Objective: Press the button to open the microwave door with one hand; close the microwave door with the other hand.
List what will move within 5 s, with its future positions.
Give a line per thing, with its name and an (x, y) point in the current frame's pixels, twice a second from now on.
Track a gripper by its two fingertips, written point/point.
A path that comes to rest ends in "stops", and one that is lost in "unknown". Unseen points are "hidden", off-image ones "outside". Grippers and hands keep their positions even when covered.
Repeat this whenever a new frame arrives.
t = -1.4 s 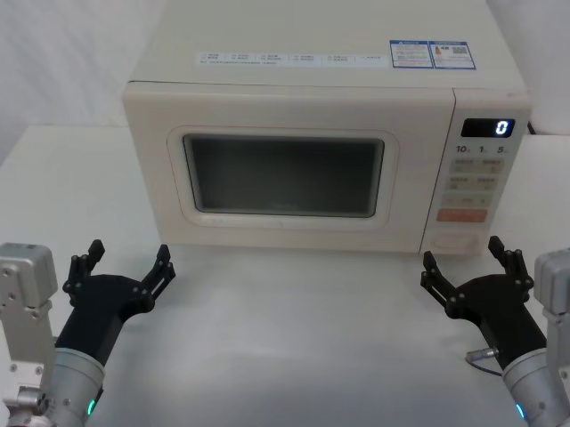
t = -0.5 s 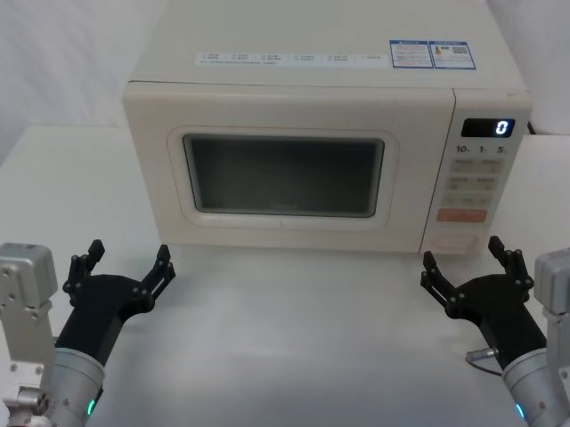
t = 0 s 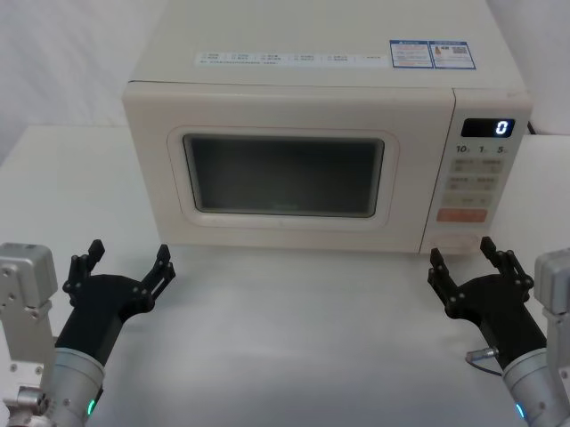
right gripper: (436, 250)/(485, 238) (446, 248)/(478, 241) (456, 246)/(470, 243) (459, 245)/(466, 244) (457, 245)/(464, 243) (456, 244)/(463, 242) (454, 246)/(461, 244) (449, 251)/(457, 250) (450, 251)/(457, 249) (453, 245)/(460, 243) (452, 243)/(459, 241)

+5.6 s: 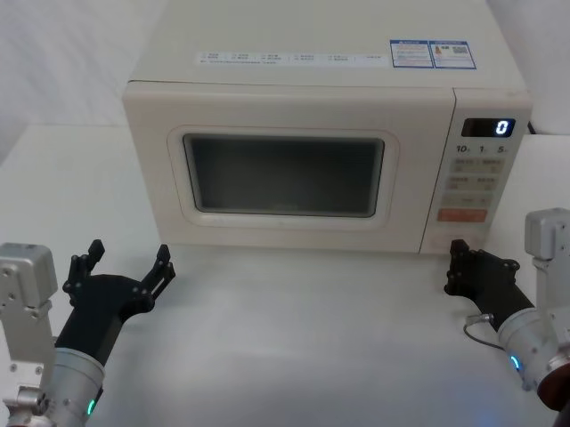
cream microwave door: (289, 166) (289, 166) (289, 166) (286, 166) (282, 166) (259, 216) (231, 249) (203, 256) (208, 256) stops
right gripper: (453, 241)/(460, 240) (455, 236)/(462, 235) (452, 237)/(460, 236) (449, 233)/(457, 232) (443, 231)/(450, 230) (438, 231)/(445, 230) (440, 233)/(447, 232) (446, 237)/(453, 236) (470, 226)/(478, 225) (531, 200)/(539, 199) (568, 188)/(568, 187)

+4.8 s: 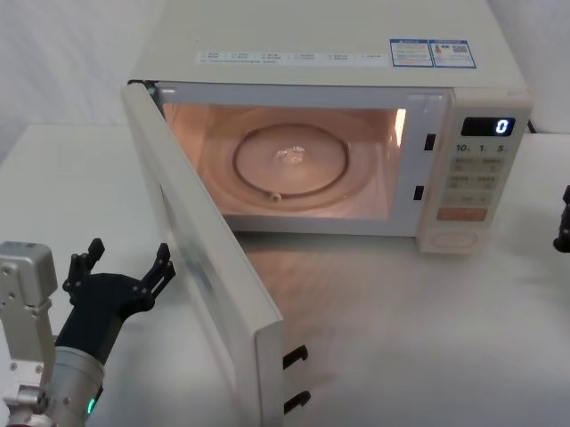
left gripper: (98, 240)/(164, 245) (98, 239)/(164, 243) (98, 238)/(164, 243) (98, 241)/(164, 245) (98, 242)/(164, 246) (98, 242)/(164, 246) (98, 241)/(164, 246) (98, 241)/(164, 245) (104, 240)/(158, 244) (114, 241)/(147, 243) (125, 244)/(133, 245)
right gripper: (568, 188)/(568, 187) (568, 188)/(568, 187) (560, 188)/(568, 183) (547, 189)/(568, 180) (540, 192)/(568, 180) stops

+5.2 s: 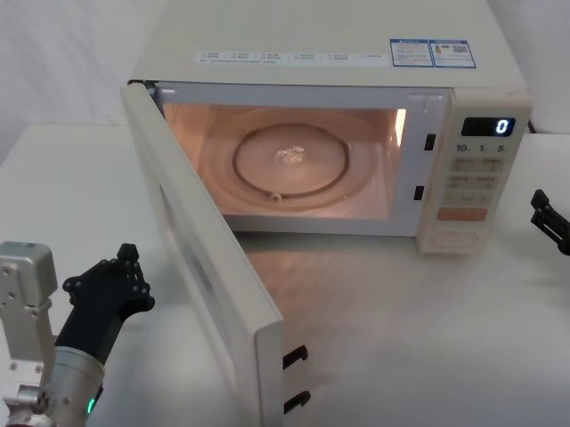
cream microwave door: (210, 256) (210, 256) (210, 256) (210, 256) (224, 254) (254, 241) (275, 219) (287, 195) (290, 181) (290, 173) (288, 164)
left gripper: (126, 246)/(132, 246) (121, 239)/(128, 240) (71, 238)/(79, 240) (136, 242)/(144, 248) (220, 255)/(228, 264) (302, 240)/(309, 250) (372, 210)/(379, 220) (411, 173)/(419, 181) (410, 143)/(417, 149) (421, 130)/(427, 137) (419, 112)/(426, 117)

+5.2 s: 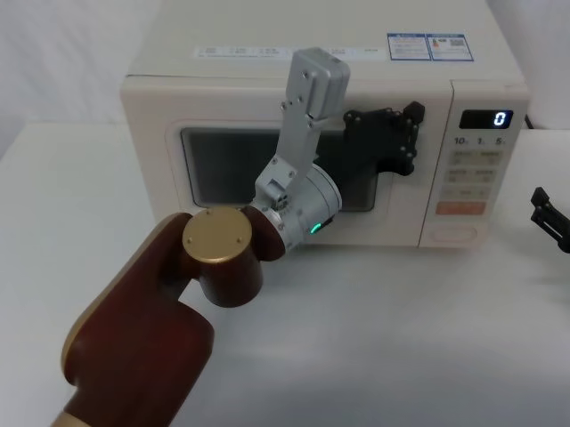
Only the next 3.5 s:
left gripper: (416, 103)/(422, 108) (402, 156)/(410, 160) (298, 192)/(305, 195) (158, 193)/(166, 195) (94, 221)/(101, 221) (81, 240)/(89, 240) (80, 242)/(90, 242) (68, 238)/(103, 236)

